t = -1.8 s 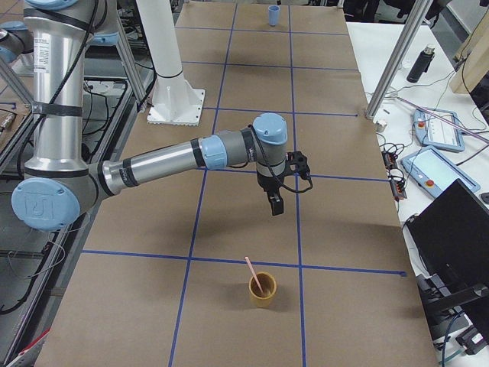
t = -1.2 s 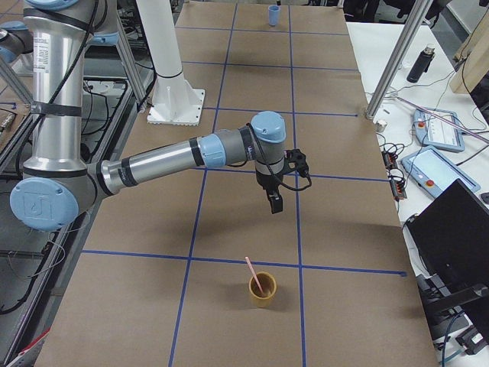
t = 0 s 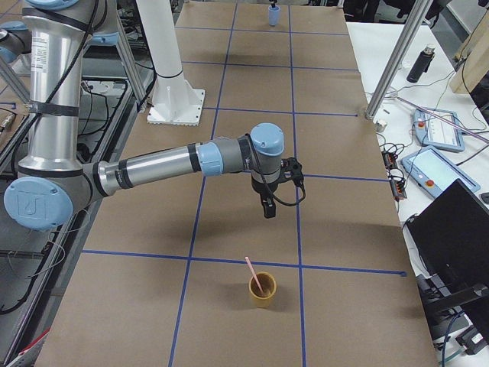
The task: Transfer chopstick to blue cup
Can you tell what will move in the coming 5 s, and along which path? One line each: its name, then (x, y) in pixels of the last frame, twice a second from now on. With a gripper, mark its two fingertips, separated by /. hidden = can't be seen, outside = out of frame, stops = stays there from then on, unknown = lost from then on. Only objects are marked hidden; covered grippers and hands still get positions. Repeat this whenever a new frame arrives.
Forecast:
blue cup: (274, 15) (274, 15) (274, 15) (274, 15) (274, 15) (274, 15) (274, 15) (273, 15) (273, 16) (273, 17) (276, 32)
robot's left gripper: (275, 7)/(273, 12) (279, 9)/(277, 13) (277, 11)/(275, 16) (279, 1)/(275, 8) (275, 1)/(272, 7) (275, 1)/(272, 8) (276, 2)/(274, 9) (275, 8)/(274, 15) (274, 10)/(273, 16) (273, 15)/(273, 16) (282, 6)/(282, 6)
robot's right gripper: (261, 194)/(268, 217) (261, 189)/(268, 212) (260, 184)/(267, 208) (259, 181)/(266, 205) (260, 180)/(267, 203) (260, 180)/(267, 203) (260, 180)/(267, 204) (260, 180)/(267, 203) (260, 179)/(267, 203) (260, 178)/(267, 202) (264, 175)/(271, 198)

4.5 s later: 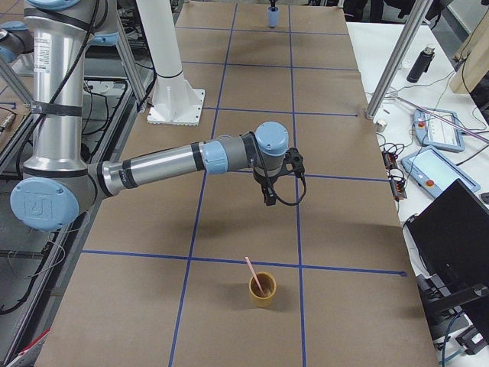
blue cup: (273, 17) (277, 33) (280, 49) (284, 65) (284, 80) (283, 96) (282, 100) stops
robot's left gripper: (273, 15)/(273, 16) (283, 5)/(283, 5) (290, 21)/(290, 22) (283, 58)/(283, 59) (284, 85)/(284, 85) (282, 92)/(283, 92) (280, 97)/(280, 97) (280, 94)/(282, 99) (275, 71)/(278, 77) (272, 54)/(275, 61) (273, 53)/(274, 60)
robot's right gripper: (260, 178)/(267, 202) (264, 174)/(271, 198) (266, 172)/(273, 196) (267, 171)/(274, 194) (267, 170)/(274, 194) (267, 170)/(274, 193) (267, 169)/(274, 192) (267, 169)/(275, 192) (268, 168)/(276, 191) (272, 178)/(276, 203) (259, 221)/(261, 248)

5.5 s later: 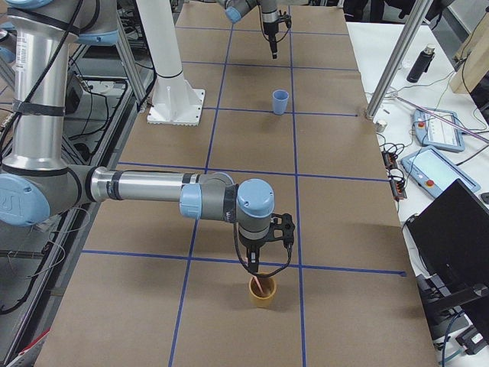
pink chopstick: (256, 278) (256, 278) (256, 278) (256, 278) (256, 278) (256, 278) (256, 278) (259, 276) (263, 274) (267, 271) (274, 265)
yellow-brown cup: (262, 289) (262, 289) (262, 289) (262, 289) (262, 289) (262, 289) (262, 289) (265, 287) (269, 284) (273, 281) (281, 280)
robot's right gripper: (253, 239)/(253, 266) (249, 254)/(249, 273) (252, 257)/(250, 266) (251, 258)/(246, 275) (253, 262)/(246, 279) (256, 259)/(248, 276) (257, 256)/(249, 273) (256, 255)/(249, 269) (252, 259)/(251, 262) (252, 257)/(251, 260) (258, 250)/(256, 254)

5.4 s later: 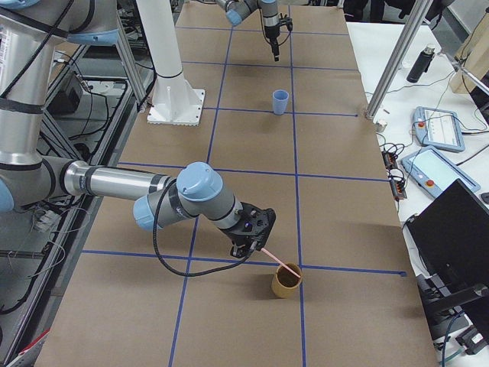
pink chopstick: (279, 261) (280, 249) (289, 198) (298, 143) (305, 95) (293, 87) (281, 78) (277, 88) (275, 95) stops
robot's left gripper: (274, 56)/(276, 64) (275, 57)/(277, 65) (275, 57)/(277, 65) (276, 55)/(278, 63) (279, 53)/(280, 61) (279, 53)/(281, 61) (278, 54)/(280, 62) (279, 54)/(281, 62) (279, 53)/(281, 62) (283, 47)/(285, 55) (289, 27)/(289, 35)
robot's right gripper: (261, 247)/(259, 250) (260, 234)/(259, 237) (289, 178)/(287, 181) (311, 105)/(310, 107) (293, 69)/(292, 71) (281, 63)/(280, 65) (277, 64)/(276, 66) (279, 65)/(278, 67) (284, 62)/(278, 71) (298, 65)/(289, 81) (308, 107)/(303, 127)

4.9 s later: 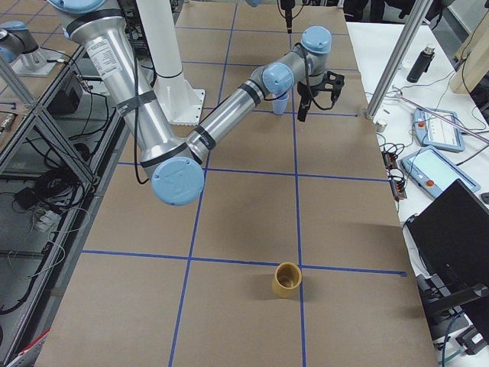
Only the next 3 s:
robot's left gripper: (289, 29)/(289, 37) (291, 11)/(289, 18) (291, 8)/(289, 15) stops
robot's right gripper: (308, 101)/(302, 120) (304, 153)/(304, 175) (294, 174)/(295, 197) (293, 177)/(294, 200) (291, 179)/(295, 202) stops

